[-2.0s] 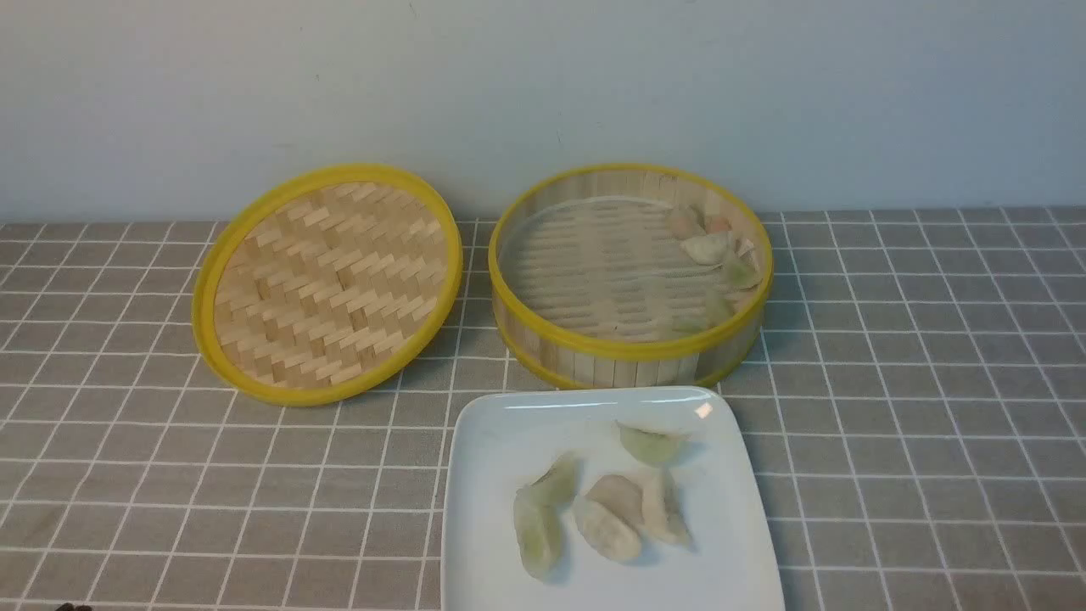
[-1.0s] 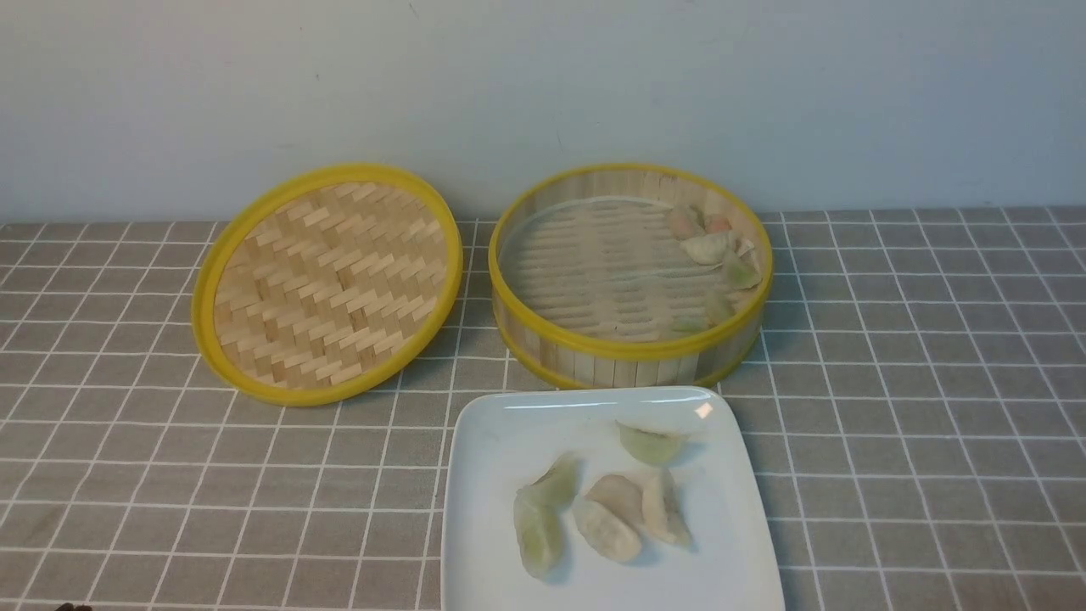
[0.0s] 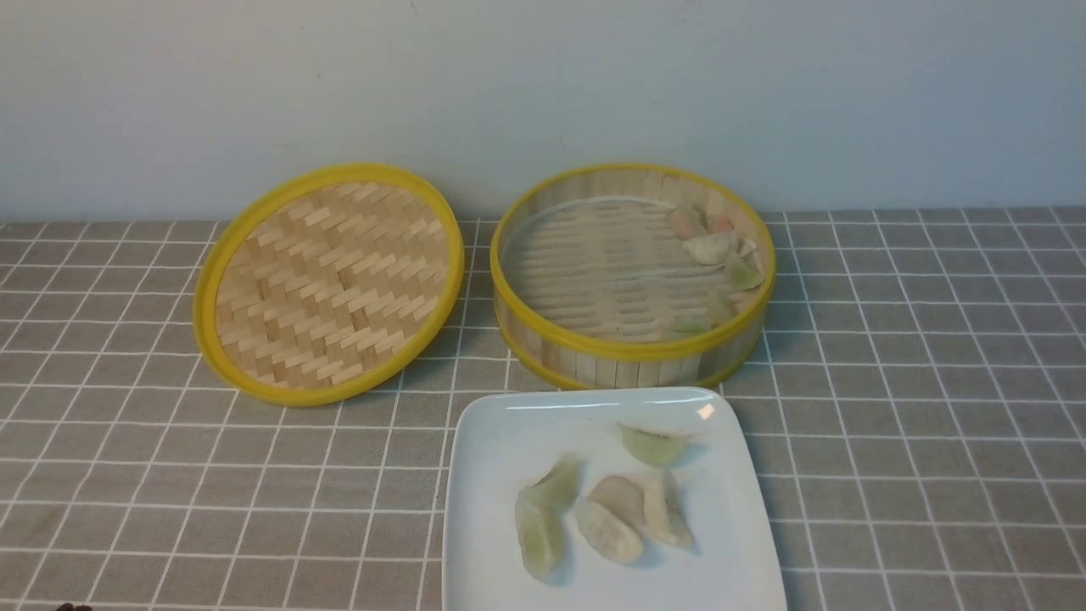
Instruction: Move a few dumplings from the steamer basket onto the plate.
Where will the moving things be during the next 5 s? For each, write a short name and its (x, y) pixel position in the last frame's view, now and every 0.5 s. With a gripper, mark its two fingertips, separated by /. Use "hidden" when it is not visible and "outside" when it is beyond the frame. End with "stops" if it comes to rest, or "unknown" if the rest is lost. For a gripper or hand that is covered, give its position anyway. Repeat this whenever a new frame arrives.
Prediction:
green dumpling: (718, 312) (718, 312) (718, 312) (718, 312) (718, 312) (709, 286) (666, 202) (637, 297) (607, 392) (596, 429) (596, 429)
robot's right gripper: outside outside (786, 271)/(787, 271) (707, 271)/(709, 271) (694, 308)/(734, 296) (695, 277)/(705, 274) (594, 216)/(605, 213) (531, 451)/(541, 446) (534, 409)/(570, 388) (607, 221)/(646, 200) (648, 290)/(685, 275)

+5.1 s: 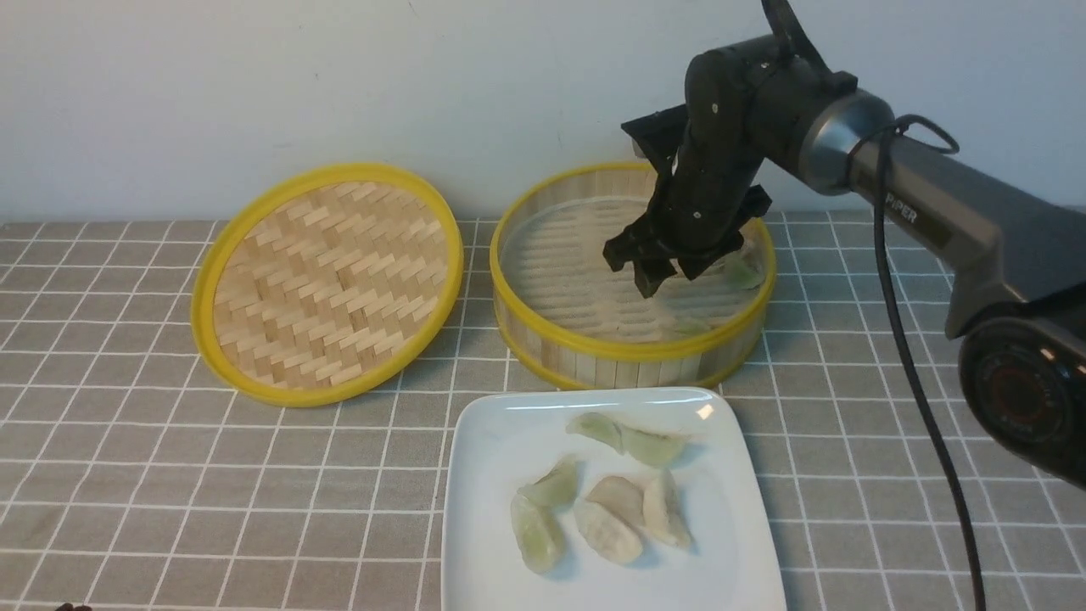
green dumpling: (691, 328) (691, 328) (691, 328) (690, 326) (696, 282) (703, 227) (707, 347) (715, 563) (678, 563) (653, 546) (653, 546)
robot's right gripper: (646, 285)/(684, 270) (644, 308)/(695, 290) (647, 318)/(705, 296) (652, 338)/(701, 318) (664, 293)/(693, 281) (670, 212)/(701, 201) (693, 324)/(725, 314) (669, 551)/(700, 533) (639, 545)/(690, 518) (732, 454)/(751, 443) outside

